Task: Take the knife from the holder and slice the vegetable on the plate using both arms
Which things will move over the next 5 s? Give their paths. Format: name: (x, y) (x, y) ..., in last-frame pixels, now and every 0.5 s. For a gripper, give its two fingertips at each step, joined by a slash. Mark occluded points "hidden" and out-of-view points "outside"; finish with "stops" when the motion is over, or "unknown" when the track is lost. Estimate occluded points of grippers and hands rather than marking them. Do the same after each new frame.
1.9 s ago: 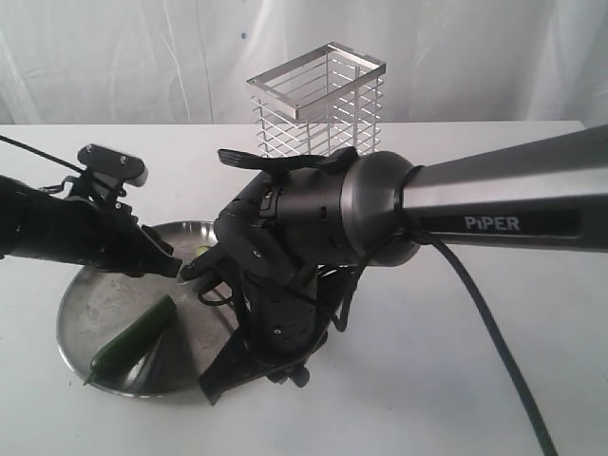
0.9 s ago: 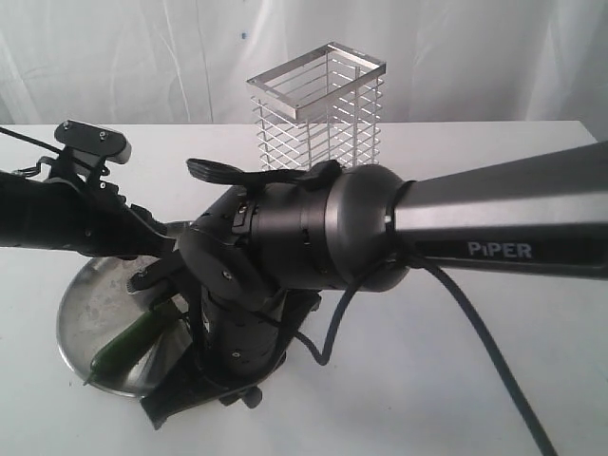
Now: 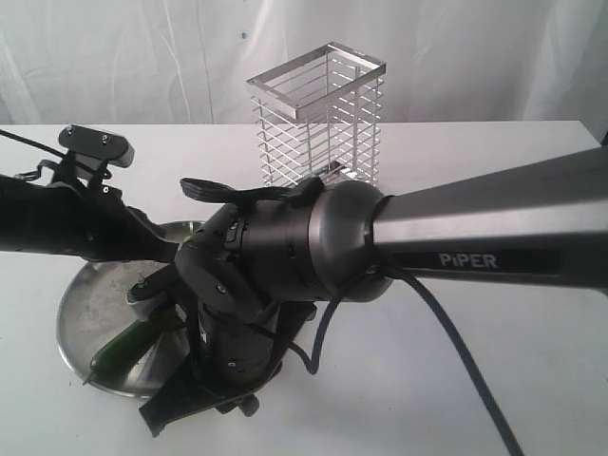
robot's left gripper: (157, 236)/(166, 238) (110, 205)/(114, 206) (99, 275)/(101, 276) (115, 275)/(118, 275) (127, 273)/(130, 273) (135, 270)/(138, 270) (152, 263)/(155, 263) (160, 309)/(163, 309) (156, 283)/(158, 283) (130, 259)/(133, 259) (130, 259)/(133, 259)
robot's right gripper: (224, 402)/(241, 389) (224, 402)/(241, 389) (219, 400)/(236, 386) (219, 394)/(236, 381) (226, 404)/(243, 391) (226, 404)/(243, 391) (226, 404)/(243, 391) (230, 407)/(247, 394) (238, 406)/(254, 392) (238, 405)/(254, 390) (233, 403)/(249, 389)

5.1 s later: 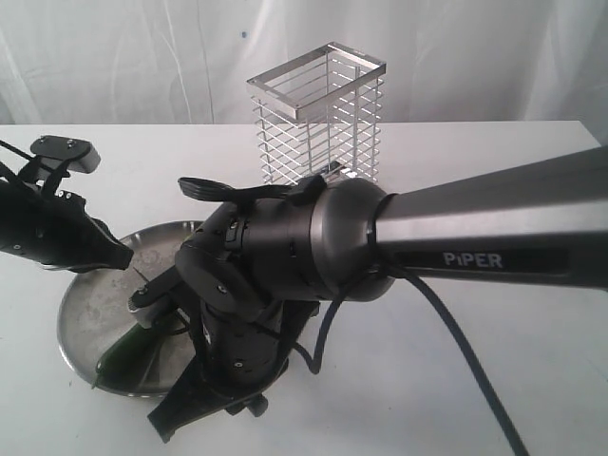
black knife: (216, 321) (216, 321) (218, 320) (210, 318) (211, 319) (211, 319) (211, 318) (212, 318) (214, 316) (221, 315) (225, 313)
robot's left gripper: (130, 259)/(133, 260) (139, 262)/(141, 262) (144, 260)/(147, 260) (147, 261)/(150, 261) (159, 263)/(161, 263) (156, 277)/(159, 277) (140, 267)/(143, 268) (144, 278)/(147, 279) (154, 290)/(157, 291) (156, 243)/(159, 244) (164, 275)/(167, 276)
robot's right gripper: (233, 403)/(249, 389) (233, 403)/(249, 389) (233, 401)/(249, 387) (228, 404)/(244, 390) (228, 404)/(244, 390) (228, 404)/(244, 390) (228, 404)/(244, 390) (228, 404)/(244, 390) (232, 403)/(248, 390) (243, 410)/(258, 396) (259, 401)/(273, 385)

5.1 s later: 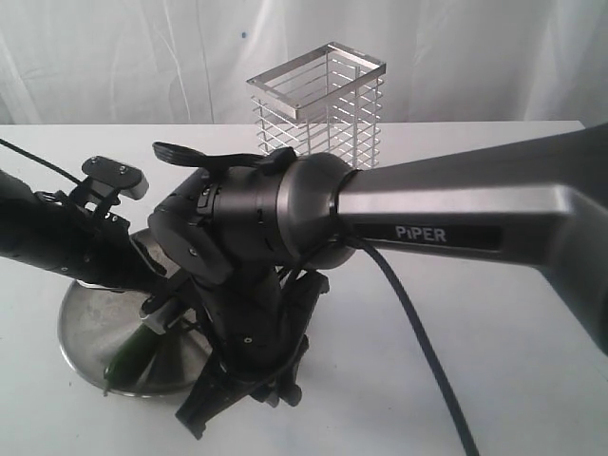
black knife: (226, 313) (226, 313) (218, 310) (208, 304) (197, 297) (185, 291) (172, 287) (174, 285) (178, 289) stops
green cucumber: (139, 348) (143, 352) (142, 352) (137, 350) (133, 345) (129, 341) stops
robot's left gripper: (164, 275)/(167, 276) (165, 274)/(170, 275) (161, 271)/(175, 274) (152, 262)/(167, 266) (137, 251)/(152, 254) (132, 243)/(135, 244) (107, 249)/(110, 248) (96, 240)/(100, 239) stops
robot's right gripper: (271, 403)/(285, 386) (281, 411)/(293, 394) (254, 391)/(267, 374) (248, 391)/(260, 374) (235, 373)/(246, 357) (230, 363)/(241, 347) (208, 355)/(219, 339) (218, 343)/(228, 327) (225, 332)/(233, 316) (229, 332)/(237, 316) (225, 336)/(234, 320)

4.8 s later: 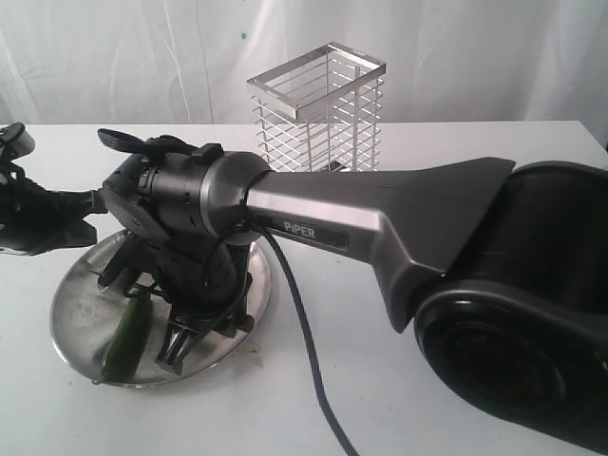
black knife: (175, 295) (174, 284) (173, 297) (171, 310) (184, 306) (200, 298) (204, 281) (210, 283) (223, 302) (238, 324) (253, 346)
robot's left gripper: (96, 238)/(99, 236) (97, 238)/(100, 237) (98, 239)/(101, 237) (98, 239)/(101, 237) (113, 251)/(117, 249) (123, 293)/(156, 282) (116, 309)/(150, 298) (110, 273)/(144, 263) (105, 255)/(139, 246) stops
robot's right gripper: (227, 334)/(235, 318) (224, 321)/(233, 305) (243, 342)/(251, 325) (238, 348)/(245, 331) (253, 328)/(259, 312) (264, 321)/(270, 305) (262, 312)/(268, 296) (260, 310)/(269, 295) (305, 349)/(312, 333) (301, 318)/(310, 302) (330, 391)/(337, 372)

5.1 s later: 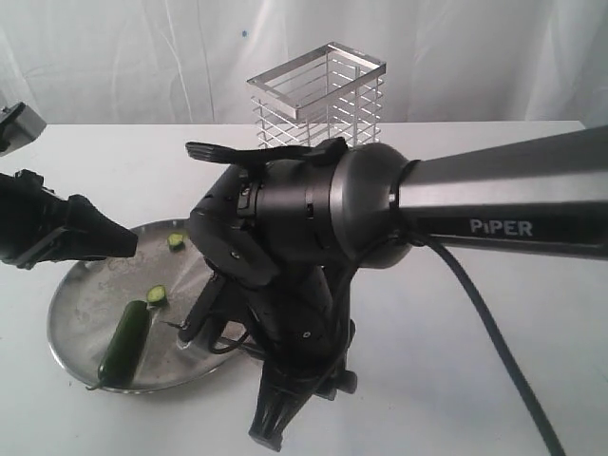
black knife: (256, 351) (246, 337) (237, 324) (241, 314) (239, 299) (230, 283) (195, 275) (173, 282) (173, 289) stops
green cucumber: (124, 345) (124, 345) (124, 345) (127, 345) (132, 345) (140, 344) stops
robot's left gripper: (109, 255)/(142, 245) (112, 252)/(145, 240) (114, 250)/(146, 237) (116, 249)/(148, 235) (116, 248)/(148, 235) (117, 247)/(149, 233) (108, 232)/(141, 219) (99, 220)/(134, 207) (97, 206)/(132, 193) (68, 164)/(106, 154) (74, 170)/(111, 161)
robot's right gripper: (327, 396)/(335, 376) (329, 408)/(336, 388) (305, 355)/(311, 336) (319, 354)/(322, 335) (307, 322)/(309, 304) (319, 313)/(323, 296) (267, 304)/(272, 288) (234, 313)/(240, 298) (212, 299)/(228, 274) (247, 327)/(269, 301) (239, 220)/(241, 219)

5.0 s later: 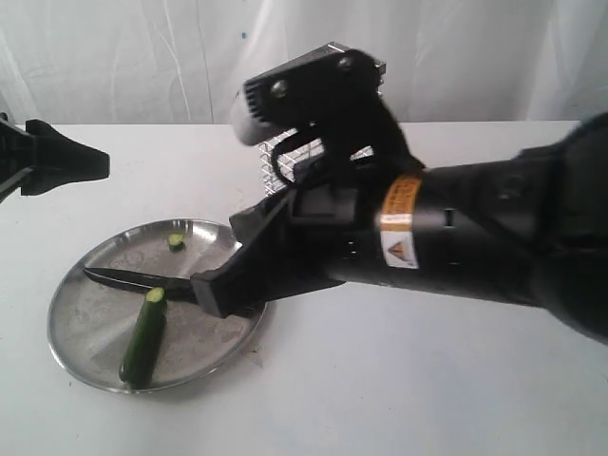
robot's left gripper: (74, 170)/(111, 161) (73, 168)/(110, 159) (72, 168)/(109, 159) (70, 166)/(108, 157) (70, 166)/(108, 158) (70, 166)/(108, 158) (70, 166)/(108, 158) (70, 166)/(108, 158) outside outside outside
robot's right gripper: (239, 220)/(241, 219) (297, 200)/(298, 200) (360, 198)/(360, 198) outside outside outside stops

